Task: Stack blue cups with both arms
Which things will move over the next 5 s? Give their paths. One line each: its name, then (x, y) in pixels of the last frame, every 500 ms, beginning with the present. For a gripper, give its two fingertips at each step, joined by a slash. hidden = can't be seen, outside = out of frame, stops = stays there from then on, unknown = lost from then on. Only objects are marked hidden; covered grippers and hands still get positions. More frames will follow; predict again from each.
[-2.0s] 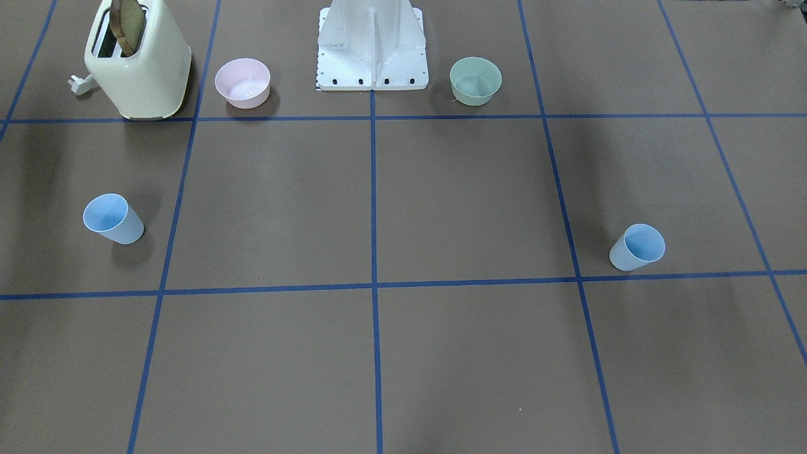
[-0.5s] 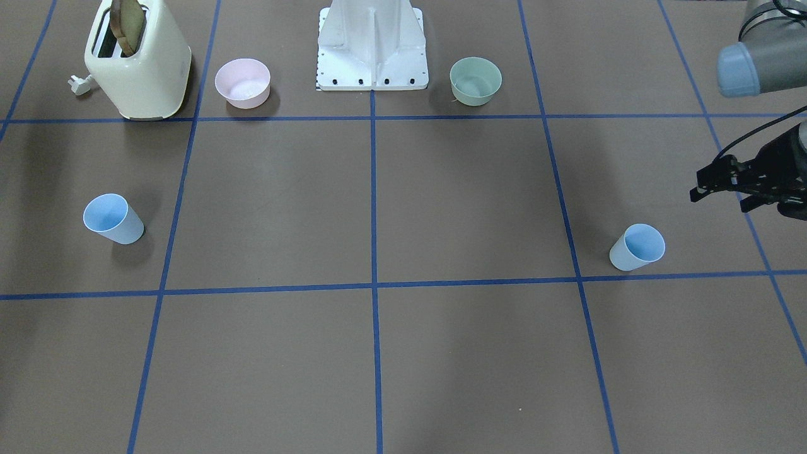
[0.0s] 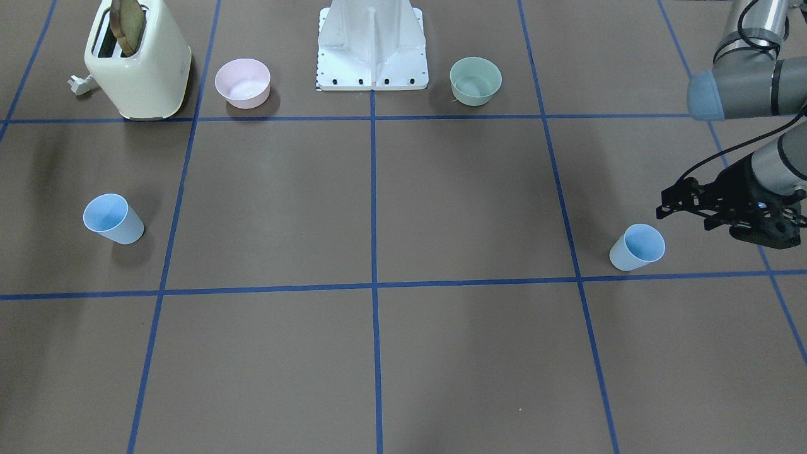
light blue cup: (637, 247) (637, 247) (637, 247) (637, 247) (637, 247) (635, 246) (631, 244) (626, 241) (618, 243) (609, 246) (567, 244)
robot's left gripper: (703, 226)/(659, 215) (694, 236)/(651, 226) (689, 242)/(650, 233) (682, 247)/(646, 239) (674, 246)/(643, 239) (666, 244)/(640, 238) (657, 242)/(638, 238) (646, 240)/(645, 240) (641, 240)/(640, 240) (632, 242)/(631, 242) (602, 248)/(601, 248)
robot's right gripper: outside (42, 188)/outside (69, 189)/(20, 211) (86, 198)/(37, 219) (91, 202)/(42, 224) (100, 204)/(52, 225) (107, 209)/(63, 227) (110, 216)/(76, 230) (103, 223)/(89, 229) (96, 226)/(92, 227) (86, 229)/(83, 230)

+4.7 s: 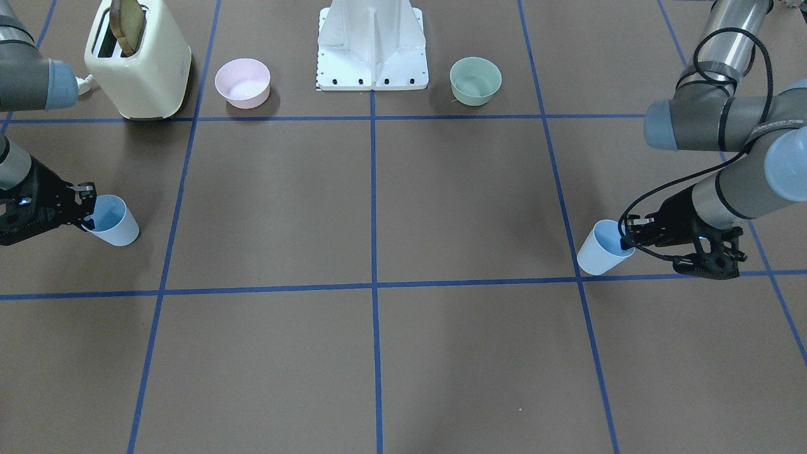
light blue cup: (111, 221) (119, 224) (128, 226) (141, 227) (164, 225) (180, 221) (195, 218) (217, 216) (259, 216) (299, 218) (339, 223)
light blue cup: (605, 247) (541, 242) (477, 237) (423, 234) (393, 237) (384, 236) (376, 234) stops
robot's left gripper: (623, 246)/(622, 245) (577, 241)/(576, 241) (495, 226)/(494, 226) (440, 227)/(438, 227) (413, 231)/(412, 231) (400, 228)/(399, 228) (394, 225)/(392, 225) (409, 228)/(374, 225) (441, 236)/(394, 232) (514, 253)/(467, 249) (595, 266)/(547, 259)
robot's right gripper: (92, 227)/(89, 228) (84, 231)/(82, 232) (97, 236)/(94, 237) (117, 234)/(114, 235) (143, 231)/(140, 232) (168, 224)/(165, 225) (176, 222)/(173, 223) (189, 220)/(186, 221) (233, 219)/(230, 220) (299, 228)/(296, 229) (347, 233)/(344, 234)

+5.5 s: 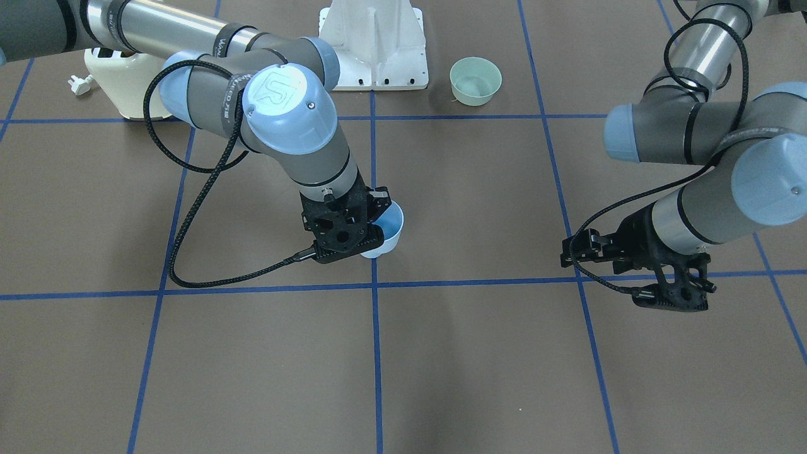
robot's left gripper: (611, 268)/(563, 261) (614, 268)/(566, 262) (613, 267)/(564, 259) (613, 265)/(565, 258) (614, 265)/(565, 257) (614, 265)/(566, 258) (614, 265)/(566, 258) (614, 265)/(566, 258) (614, 265)/(566, 258) (626, 269)/(576, 261) (703, 277)/(651, 266)
robot's right gripper: (360, 230)/(357, 231) (348, 228)/(346, 229) (350, 224)/(347, 225) (347, 226)/(344, 227) (347, 225)/(344, 226) (349, 222)/(346, 223) (352, 220)/(349, 221) (353, 219)/(345, 222) (367, 214)/(333, 227) (324, 237)/(277, 261) (133, 268)/(76, 285)

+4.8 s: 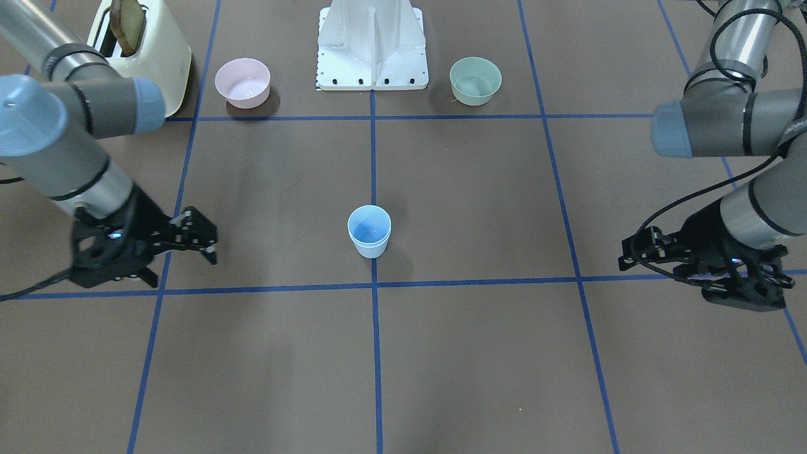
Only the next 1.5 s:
robot's left gripper: (673, 275)/(622, 265) (760, 280)/(706, 265) outside/(789, 245) outside
robot's right gripper: (213, 261)/(160, 282) outside outside outside

